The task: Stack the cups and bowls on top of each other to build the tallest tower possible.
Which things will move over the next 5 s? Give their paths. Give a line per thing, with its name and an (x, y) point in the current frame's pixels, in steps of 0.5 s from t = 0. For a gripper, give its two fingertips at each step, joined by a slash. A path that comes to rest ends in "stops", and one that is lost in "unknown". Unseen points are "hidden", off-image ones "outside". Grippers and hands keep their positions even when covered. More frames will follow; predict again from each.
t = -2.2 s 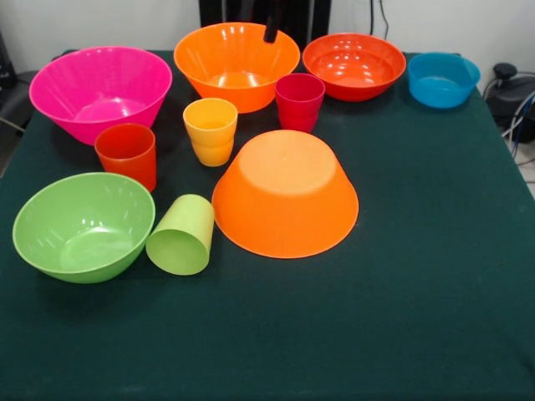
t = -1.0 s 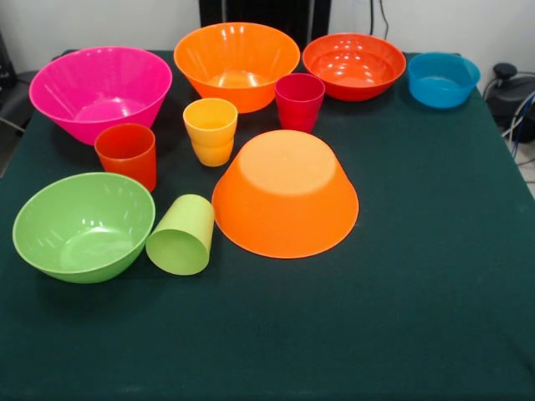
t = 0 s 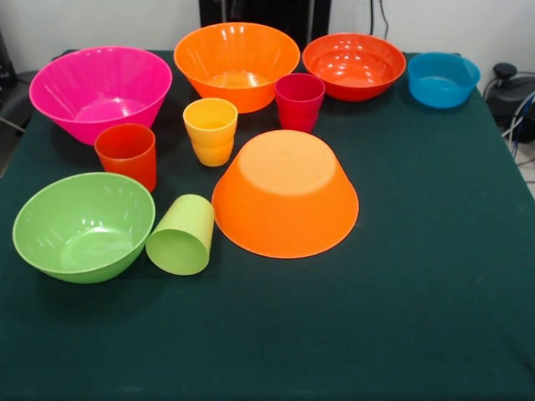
gripper: (233, 18)/(219, 5) (235, 41)/(220, 28) (241, 55)/(226, 42) (247, 66)/(232, 52) (257, 83)/(242, 70) (258, 97)/(245, 83) (258, 101)/(246, 87) (252, 98)/(240, 84) (253, 82)/(240, 66) (258, 74)/(243, 59) (262, 80)/(246, 65)

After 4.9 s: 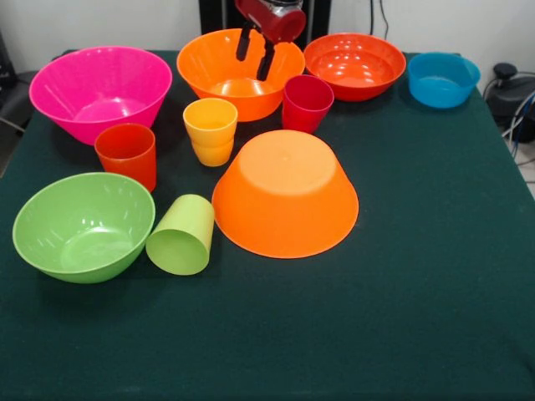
gripper: (259, 78)/(244, 63) (264, 81)/(248, 66) (264, 84)/(248, 68) (264, 89)/(251, 72) (263, 94)/(253, 78) (263, 96)/(253, 80) (261, 96)/(251, 80) (254, 96)/(245, 80) (236, 103)/(228, 86) (231, 109)/(224, 92) (229, 111)/(222, 94)

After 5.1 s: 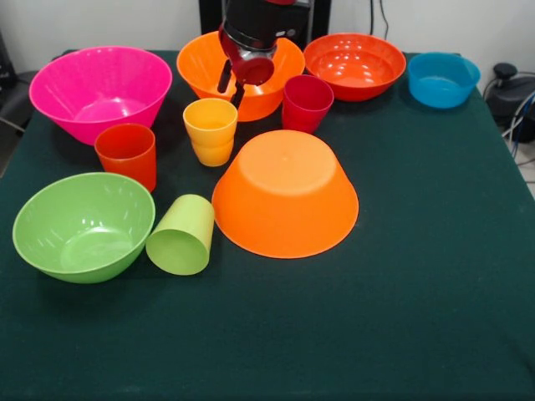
orange bowl: (241, 73) (241, 73) (241, 73) (241, 73) (241, 73) (241, 73) (222, 69) stops
pink bowl: (101, 94) (101, 94) (101, 94) (101, 94) (101, 94) (101, 94) (91, 98) (91, 98) (91, 98) (90, 99) (88, 103)
gripper: (229, 111)/(222, 94) (229, 111)/(222, 94) (230, 112)/(223, 94) (228, 112)/(221, 95) (224, 118)/(216, 101) (225, 125)/(217, 108) (225, 117)/(222, 112) (226, 115)/(223, 110) (226, 114)/(223, 110) (229, 114)/(225, 109) (236, 111)/(234, 109)

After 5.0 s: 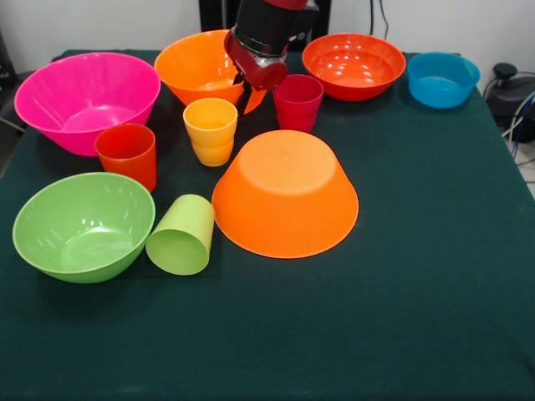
orange bowl: (219, 70) (217, 76) (218, 80) (223, 83) (227, 80) (235, 62) (243, 27) (246, 4) (247, 3) (249, 5) (253, 10)
gripper: (236, 112)/(234, 109) (237, 105)/(237, 105) (238, 103)/(238, 103) (239, 98)/(239, 98) (240, 95)/(240, 95) (246, 79)/(246, 79) (260, 31)/(260, 31) (265, 5)/(265, 5) (266, 4)/(266, 4) (271, 6)/(271, 6) (275, 13)/(275, 13)

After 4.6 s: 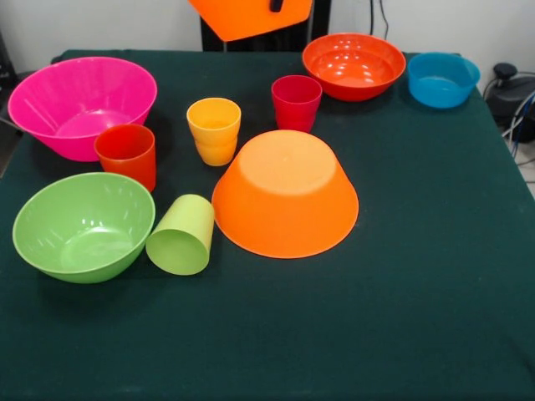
orange bowl: (250, 5) (254, 11) (259, 21) (264, 26) (271, 35) (276, 50) (272, 63) (270, 71) (280, 79) (284, 83) (288, 86)
crimson cup: (296, 104) (296, 104) (296, 104) (296, 104) (296, 104) (296, 104) (293, 104) (287, 104) (284, 104) (284, 104) hidden
gripper: (267, 4)/(267, 4) (271, 7)/(271, 7) (276, 15)/(276, 15) (282, 24)/(282, 24) (287, 29)/(287, 29) (296, 36)/(296, 36) (307, 60)/(307, 60) (308, 75)/(308, 75) (315, 84)/(315, 84) (317, 88)/(317, 88) (320, 92)/(320, 92)

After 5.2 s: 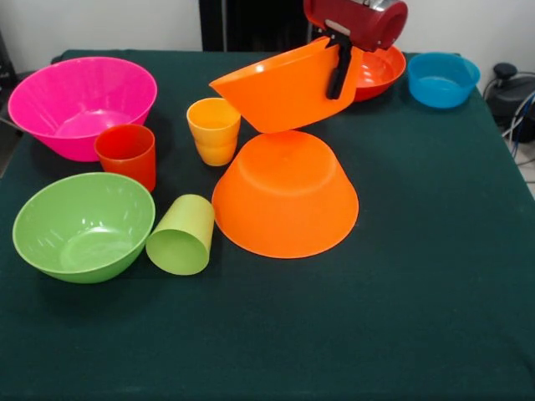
orange bowl: (290, 87) (285, 90) (274, 100) (263, 106) (275, 104) (286, 101) (282, 103) (271, 105) stops
gripper: (329, 95)/(329, 95) (326, 98)/(326, 98) (314, 110)/(314, 110) (304, 121)/(304, 121) (314, 120)/(314, 120) (354, 114)/(354, 114) (342, 121)/(342, 121) (330, 124)/(330, 124) (333, 125)/(333, 125) stops

